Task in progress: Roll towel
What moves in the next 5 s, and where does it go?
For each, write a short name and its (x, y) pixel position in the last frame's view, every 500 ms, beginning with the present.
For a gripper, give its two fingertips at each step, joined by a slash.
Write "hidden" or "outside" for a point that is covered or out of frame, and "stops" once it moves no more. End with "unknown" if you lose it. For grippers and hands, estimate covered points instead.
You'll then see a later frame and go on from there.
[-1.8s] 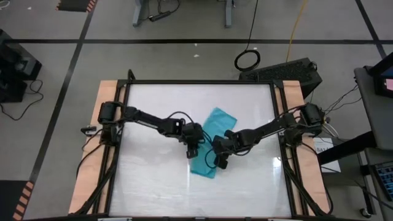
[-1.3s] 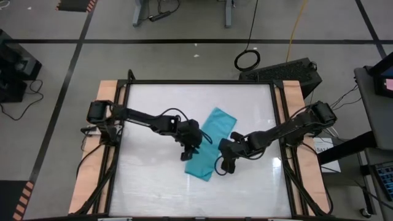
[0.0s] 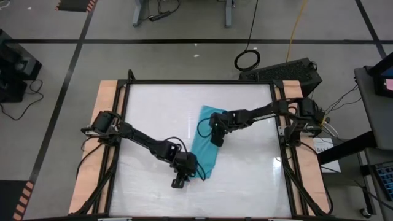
robot's left gripper: (190, 177)/(189, 182) (196, 172)/(196, 177) (200, 158)/(199, 163) (199, 155)/(197, 160) (201, 157)/(200, 162) (203, 159)/(202, 164) (204, 158)/(203, 163) (205, 150)/(206, 154) (204, 147)/(205, 152) stops
robot's right gripper: (215, 132)/(216, 130) (213, 130)/(214, 128) (211, 155)/(211, 152) (205, 167)/(206, 163) (206, 163)/(207, 160) (216, 158)/(218, 153) (218, 146)/(223, 142) (216, 171)/(217, 164) (210, 174)/(212, 167) (209, 172)/(211, 166) (217, 188)/(217, 181)

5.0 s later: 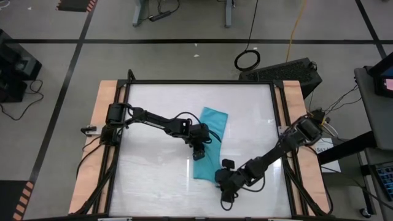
robot's left gripper: (203, 146)/(204, 151) (203, 146)/(204, 151) (203, 148)/(203, 152) (203, 149)/(204, 153) (203, 159)/(201, 164) (195, 172)/(191, 177) (193, 174)/(186, 181) (194, 177)/(190, 182) (192, 177)/(192, 178) (193, 179)/(191, 181) (193, 178)/(187, 187)
robot's right gripper: (217, 188)/(217, 181) (219, 188)/(219, 181) (219, 182)/(219, 177) (216, 182)/(215, 175) (217, 184)/(216, 177) (214, 185)/(213, 178) (213, 183)/(212, 178) (213, 179)/(213, 178) (214, 183)/(214, 183) stops

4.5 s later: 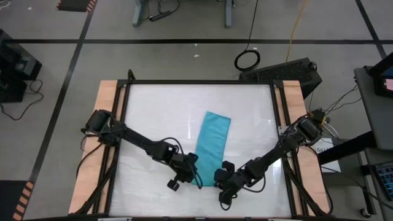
robot's left gripper: (193, 179)/(191, 181) (193, 178)/(187, 187) (192, 178)/(188, 184) (192, 180)/(191, 182) (194, 178)/(194, 178) (193, 180)/(193, 180) (196, 177)/(196, 177) (197, 178)/(197, 178) (197, 176)/(197, 176) (196, 174)/(196, 174) (199, 173)/(199, 173)
robot's right gripper: (215, 185)/(215, 185) (214, 186)/(214, 186) (213, 184)/(213, 184) (213, 184)/(213, 184) (216, 183)/(216, 183) (218, 183)/(218, 183) (221, 182)/(221, 182) (222, 181)/(222, 181) (219, 177)/(220, 176) (222, 169)/(223, 166) (224, 173)/(224, 169)

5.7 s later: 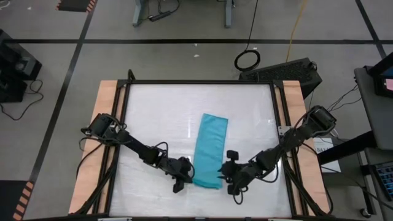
robot's left gripper: (193, 182)/(193, 182) (193, 180)/(193, 180) (193, 180)/(193, 180) (192, 183)/(192, 183) (192, 186)/(192, 186) (189, 187)/(189, 187) (186, 185)/(187, 186) (190, 184)/(190, 188) (189, 186)/(185, 194) (190, 193)/(185, 200) (198, 187)/(193, 193)
robot's right gripper: (218, 177)/(218, 172) (219, 191)/(218, 185) (217, 193)/(215, 185) (216, 182)/(216, 182) (218, 192)/(218, 191) (215, 188)/(215, 188) (217, 186)/(217, 186) stops

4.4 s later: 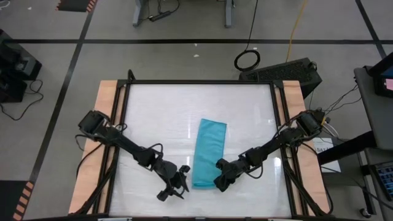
teal towel: (208, 153) (208, 153) (208, 153) (208, 153) (211, 154) (210, 157) (210, 157) (208, 157) (208, 159) (210, 162) (211, 164)
robot's left gripper: (189, 192)/(184, 199) (198, 188)/(194, 194) (197, 181)/(193, 187) (196, 181)/(196, 182) (204, 183)/(204, 183) (202, 185)/(202, 185) (202, 185)/(202, 185) (199, 189)/(199, 189) (194, 188)/(194, 188) (192, 188)/(192, 188) (192, 186)/(190, 191)
robot's right gripper: (217, 186)/(218, 186) (217, 185)/(217, 185) (217, 185)/(217, 185) (216, 186)/(216, 186) (224, 184)/(225, 177) (229, 188)/(228, 179) (220, 193)/(220, 183) (219, 187)/(219, 181) (220, 186)/(220, 186) (219, 192)/(219, 192) (222, 193)/(222, 193)

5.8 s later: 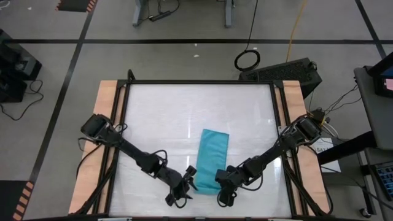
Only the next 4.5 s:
teal towel: (211, 162) (210, 162) (210, 163) (209, 163) (208, 164) (208, 165) (208, 165) (208, 165) (207, 165) (204, 166)
robot's left gripper: (198, 191)/(192, 198) (198, 189)/(192, 198) (199, 182)/(196, 187) (194, 190)/(194, 190) (197, 186)/(192, 194) (199, 192)/(192, 199) (198, 192)/(192, 199) (198, 187)/(196, 191) (198, 192)/(198, 192) (195, 192)/(195, 192)

